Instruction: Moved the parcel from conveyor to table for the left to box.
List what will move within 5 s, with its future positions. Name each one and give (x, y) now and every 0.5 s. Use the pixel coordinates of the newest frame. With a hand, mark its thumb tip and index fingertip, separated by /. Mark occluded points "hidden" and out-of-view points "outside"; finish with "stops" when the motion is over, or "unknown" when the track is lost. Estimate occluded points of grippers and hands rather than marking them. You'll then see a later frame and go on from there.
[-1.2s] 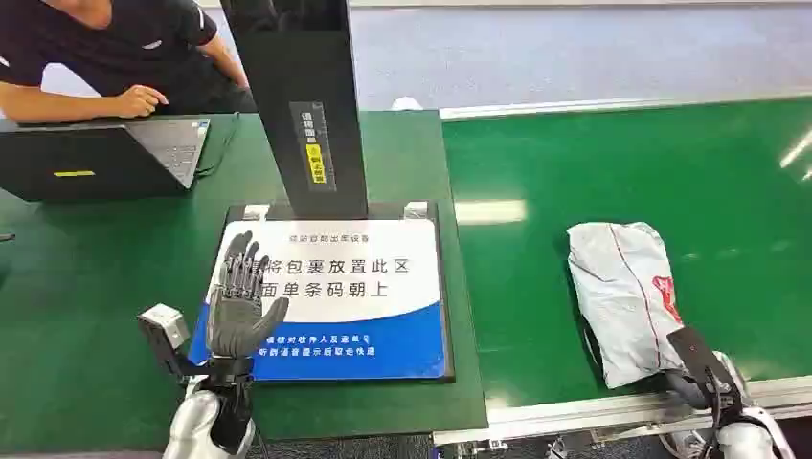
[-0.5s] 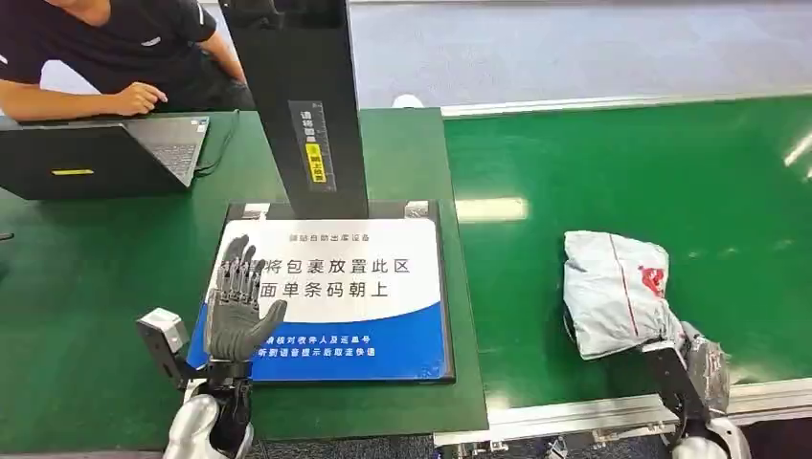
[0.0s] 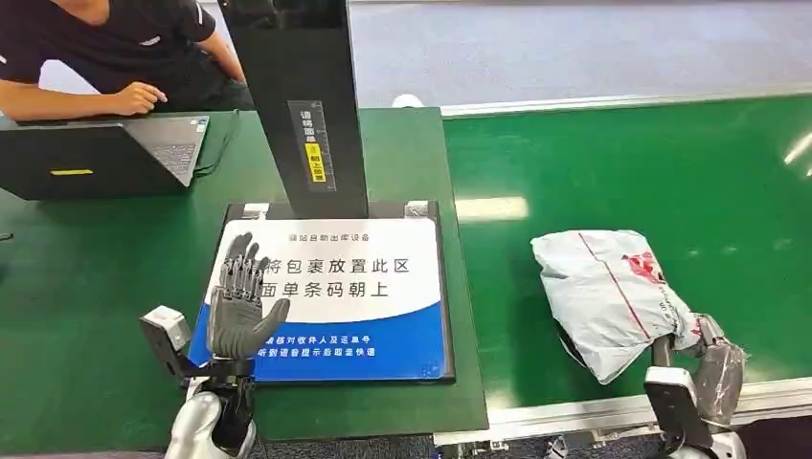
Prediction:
white plastic parcel with red print: (609, 299) (619, 276) (570, 268) (480, 277) (359, 304) (377, 276) (375, 283) (372, 290) (372, 292) (373, 291) (378, 290)
left robot hand: (285, 302)/(266, 260) (282, 299)/(261, 259) (287, 294)/(265, 252) (293, 292)/(272, 250) (298, 292)/(278, 250) (294, 299)/(270, 260) (302, 307)/(278, 260) (309, 315)/(285, 260) (334, 315)/(315, 249) (356, 310)/(344, 237) (353, 295)/(348, 234)
right robot hand: (664, 336)/(694, 318) (679, 332)/(719, 306) (644, 320)/(671, 276) (547, 302)/(558, 259) (424, 292)/(421, 259) (444, 294)/(450, 265) (450, 309)/(471, 254) (457, 323)/(492, 243) (464, 332)/(504, 240) (469, 337)/(513, 238) (469, 334)/(515, 236)

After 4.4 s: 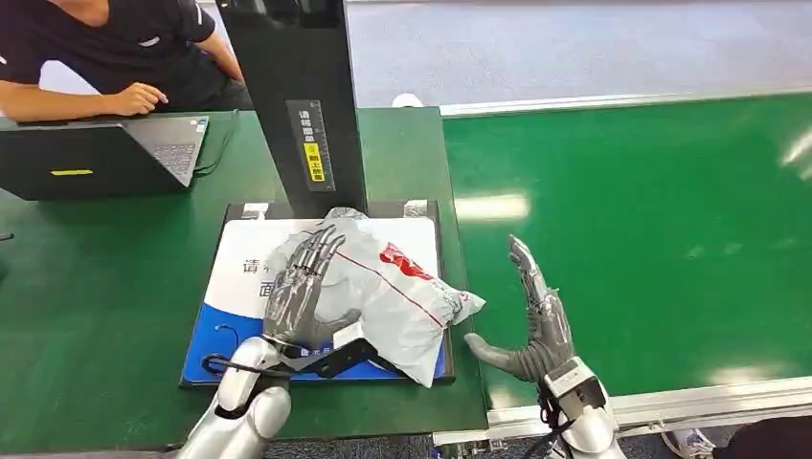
white plastic parcel with red print: (372, 292) (377, 290) (380, 289) (329, 274) (184, 261) (70, 281) (86, 278) (120, 272) stops
left robot hand: (357, 313)/(343, 237) (353, 298)/(347, 235) (348, 288)/(344, 246) (295, 284)/(284, 263) (159, 287)/(143, 269) (47, 304)/(32, 285) (75, 300)/(54, 269) (123, 296)/(144, 236) (140, 309)/(216, 228) (195, 333)/(231, 223) (264, 364)/(213, 216)
right robot hand: (469, 337)/(513, 238) (469, 335)/(515, 237) (470, 334)/(518, 237) (476, 336)/(525, 240) (483, 339)/(534, 244) (483, 344)/(532, 246) (480, 346)/(528, 247) (476, 348)/(519, 248) (465, 352)/(502, 249) (449, 347)/(481, 265) (429, 335)/(457, 289)

